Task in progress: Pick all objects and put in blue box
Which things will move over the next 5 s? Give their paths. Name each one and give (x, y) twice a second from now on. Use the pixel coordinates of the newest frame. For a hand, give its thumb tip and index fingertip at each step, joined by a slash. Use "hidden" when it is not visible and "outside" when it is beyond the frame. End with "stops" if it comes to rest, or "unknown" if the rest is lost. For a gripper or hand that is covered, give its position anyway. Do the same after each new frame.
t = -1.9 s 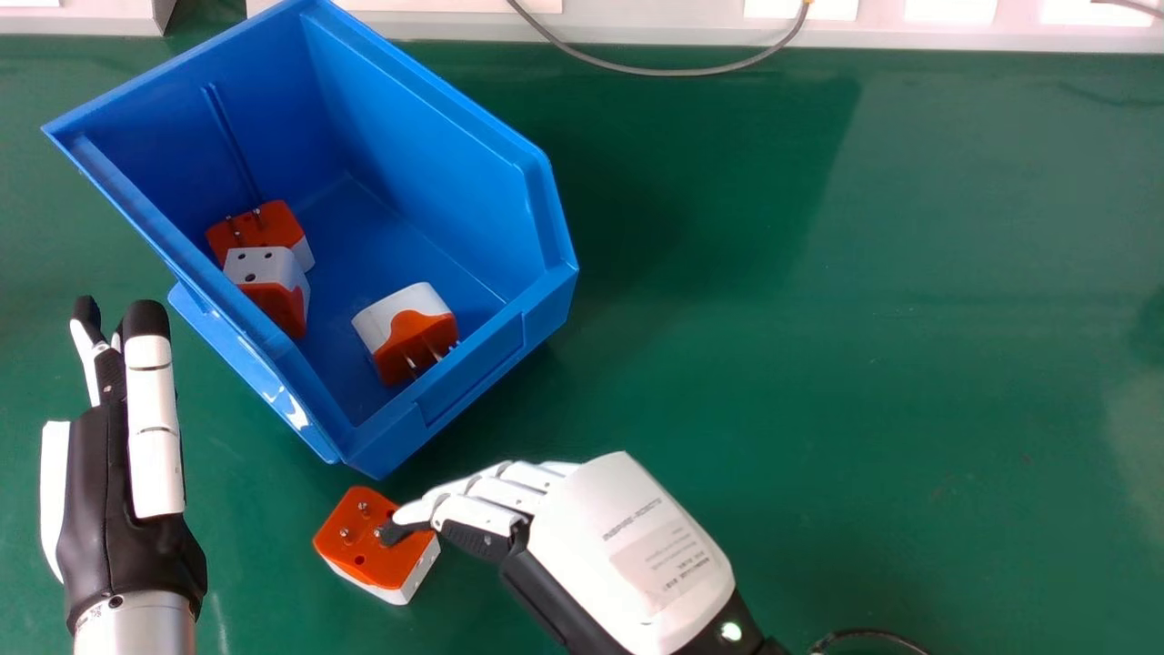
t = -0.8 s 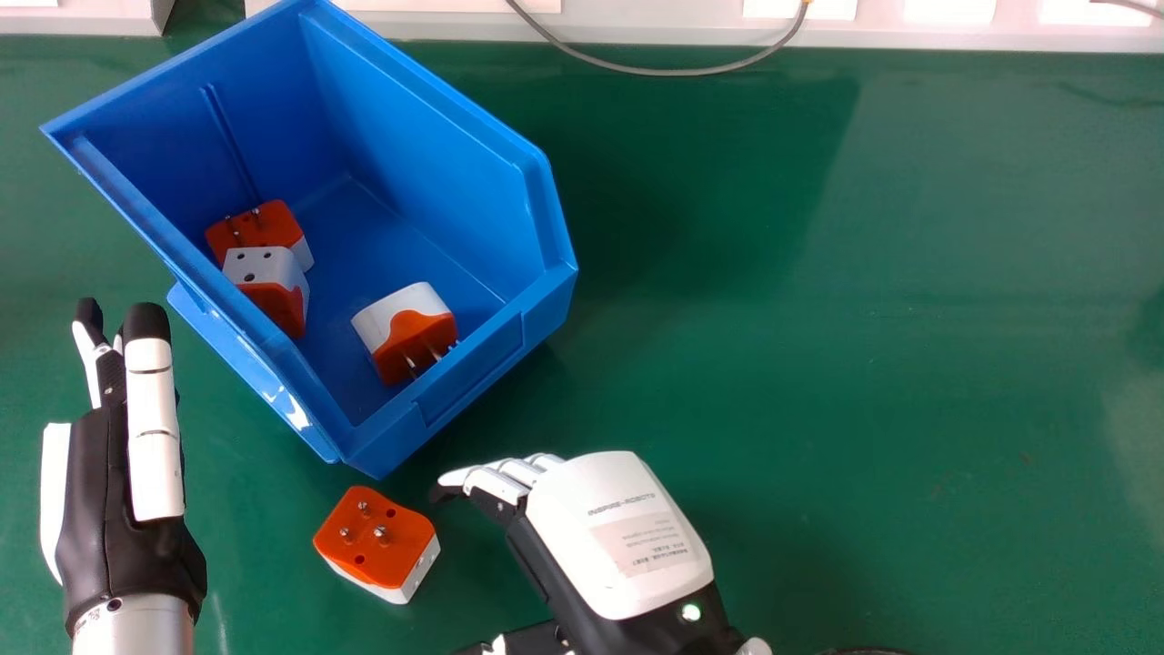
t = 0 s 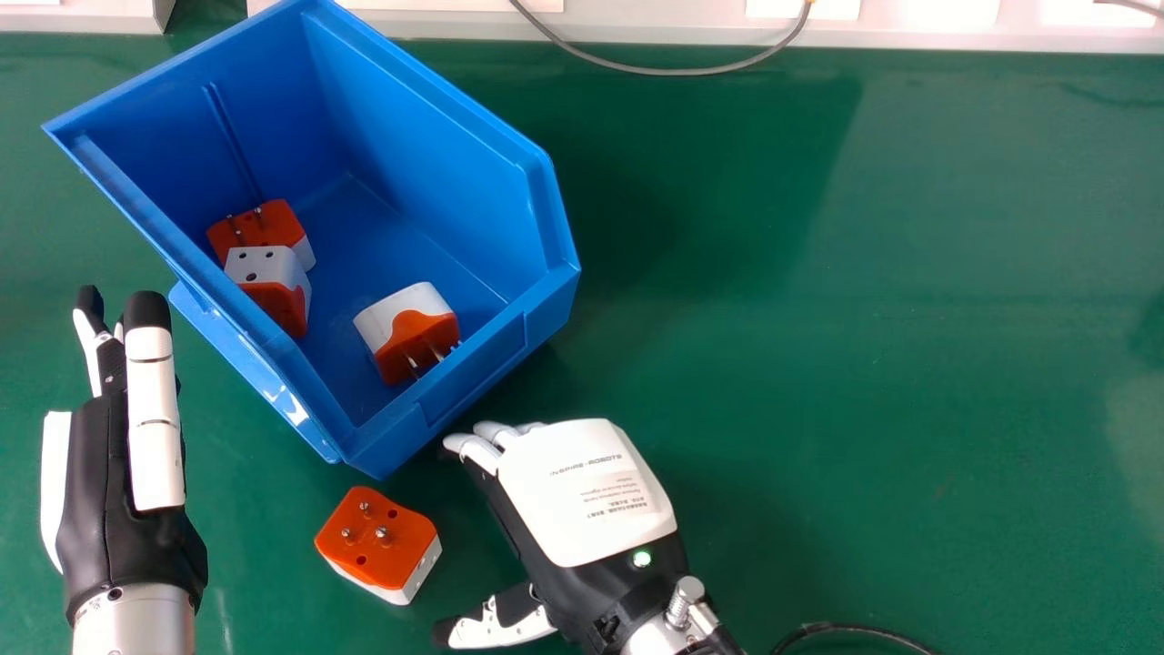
orange and white plug adapter: (378, 544) (376, 544) (376, 543) (375, 542) (375, 540) (375, 542) (366, 547) (357, 551) (357, 550) (355, 548) (351, 561)
left robot hand: (147, 302)/(89, 293) (145, 295)/(87, 286) (152, 291)/(94, 283) (158, 286)/(101, 280) (164, 282)/(107, 277) (168, 272)/(116, 270) (171, 266)/(122, 267) (173, 266)/(124, 267) (168, 261)/(121, 265) stops
right robot hand: (438, 633)/(444, 449) (415, 639)/(433, 480) (406, 634)/(424, 480) (396, 630)/(416, 479) (387, 626)/(407, 479) (399, 614)/(405, 485) (404, 610)/(394, 492) (396, 615)/(386, 495) (367, 620)/(386, 495) (357, 616)/(383, 493) (370, 621)/(375, 507)

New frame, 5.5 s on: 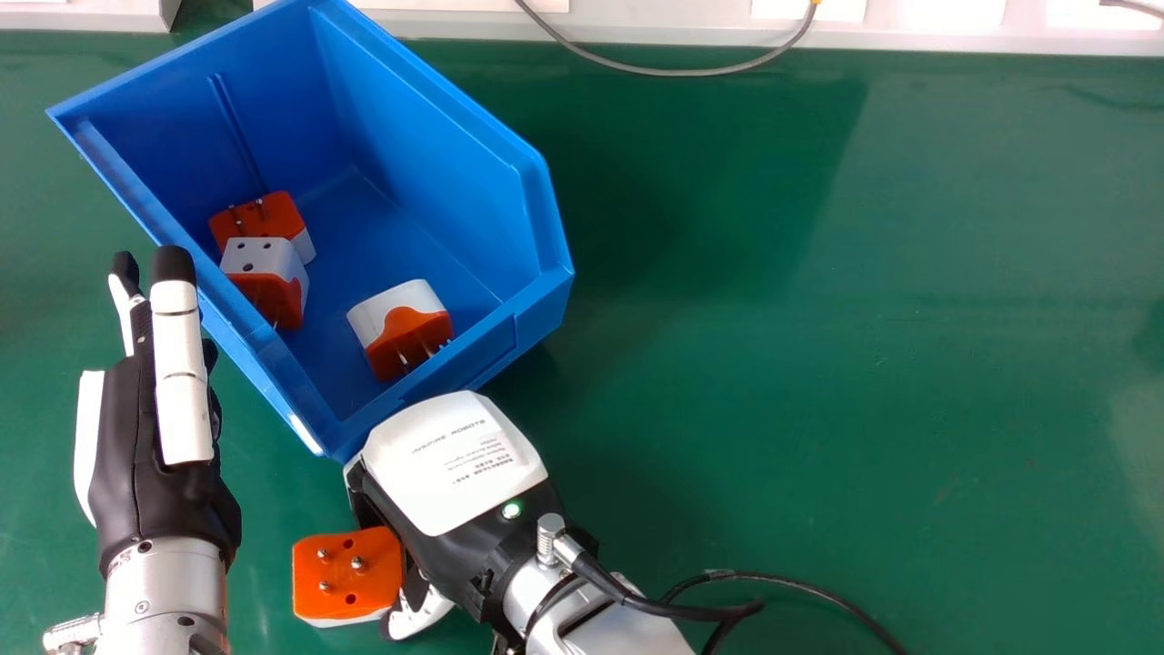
orange and white plug adapter: (347, 577) (372, 600) (408, 604) (418, 542) (379, 404) (336, 267) (331, 199) (392, 216) (374, 216) (375, 223) (374, 230)
blue plastic bin: (326, 226) (321, 227) (319, 227) (318, 227) (316, 227) (318, 226) (322, 219) (329, 203) stops
left robot hand: (173, 257)/(124, 260) (167, 251)/(118, 254) (159, 250)/(110, 254) (154, 251)/(103, 255) (148, 250)/(99, 255) (146, 250)/(98, 256) (139, 254)/(95, 260) stops
right robot hand: (387, 628)/(367, 524) (413, 650)/(393, 550) (450, 653)/(431, 554) (458, 599)/(446, 490) (416, 470)/(411, 348) (373, 335)/(370, 210) (374, 262)/(370, 146) (431, 270)/(434, 169) (358, 250)/(390, 116) (237, 212)/(341, 25) (293, 201)/(424, 4)

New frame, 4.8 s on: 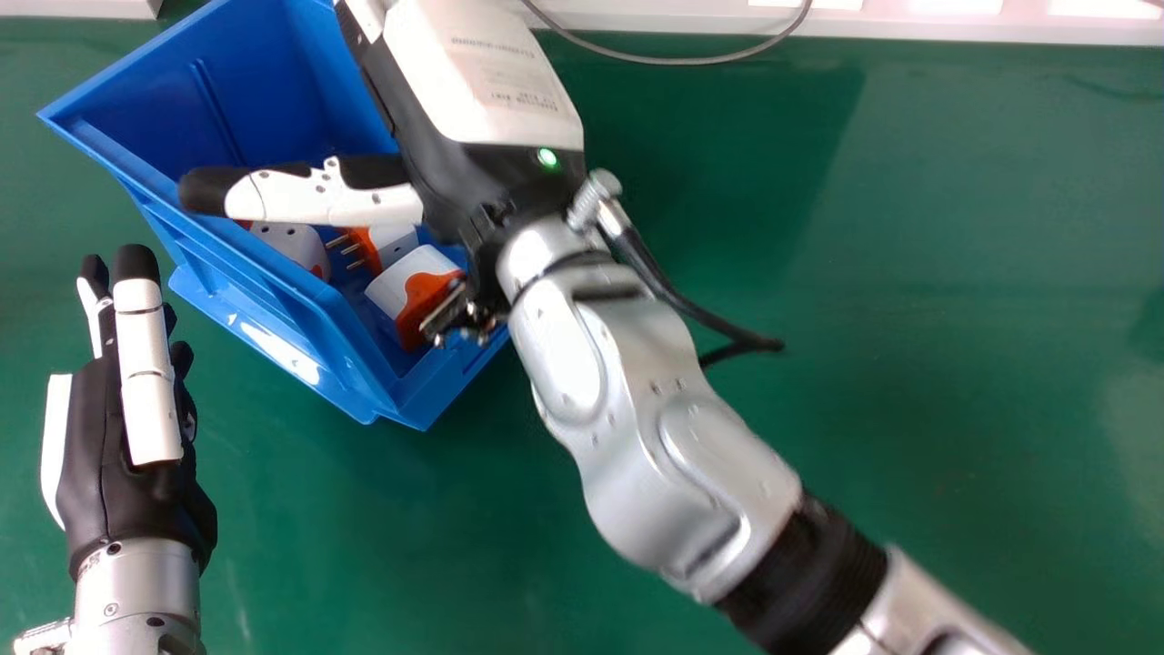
left robot hand: (135, 255)/(93, 262) (135, 255)/(91, 262) (134, 260)/(86, 265) (132, 275)/(80, 276) (130, 295)/(77, 291) (128, 319)/(76, 306) (134, 337)/(83, 318) (141, 353)/(91, 322) (144, 364)/(92, 327) (147, 363)/(92, 327) (159, 368)/(94, 325)
right robot hand: (189, 189)/(324, 0) (448, 218)/(575, 10) (717, 229)/(820, 54) (900, 228)/(960, 121) (929, 253)/(961, 155) (945, 283)/(964, 203) (976, 300)/(978, 236) (1022, 287)/(1007, 231) (1036, 279)/(1025, 221) (1030, 281)/(1027, 222) (1024, 285)/(1023, 227)

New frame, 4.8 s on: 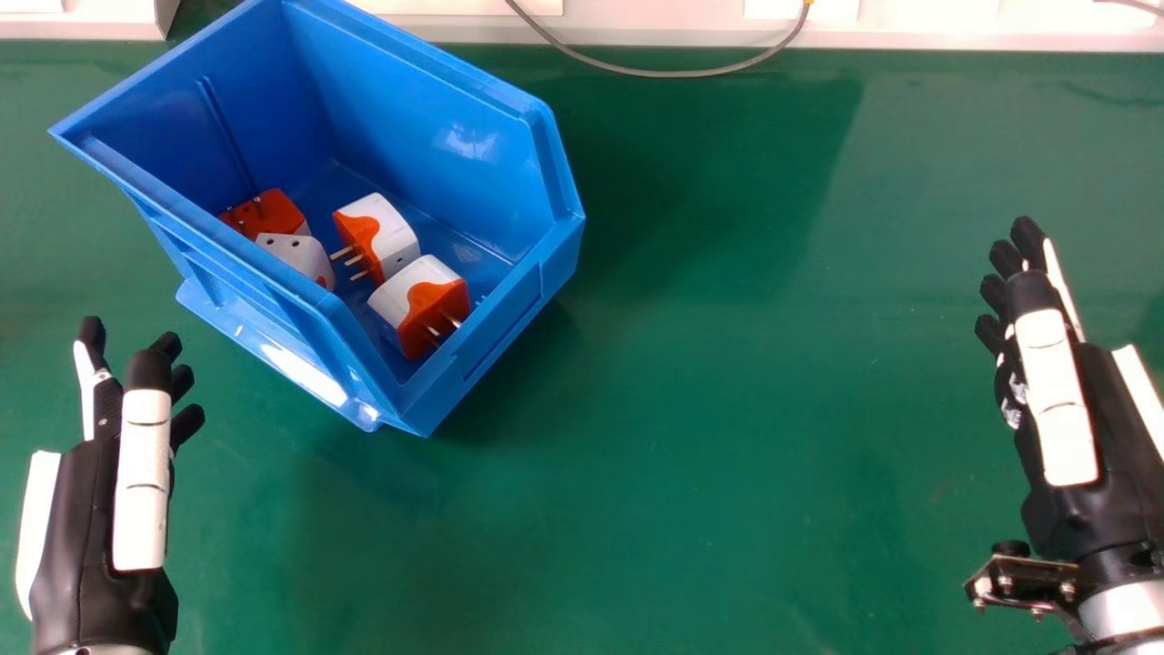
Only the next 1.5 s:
left robot hand: (149, 360)/(91, 326) (175, 380)/(98, 324) (190, 378)/(100, 320) (202, 377)/(102, 317)
right robot hand: (1026, 284)/(1024, 226) (1022, 286)/(1020, 229) (1003, 280)/(1007, 220) (988, 275)/(997, 213)

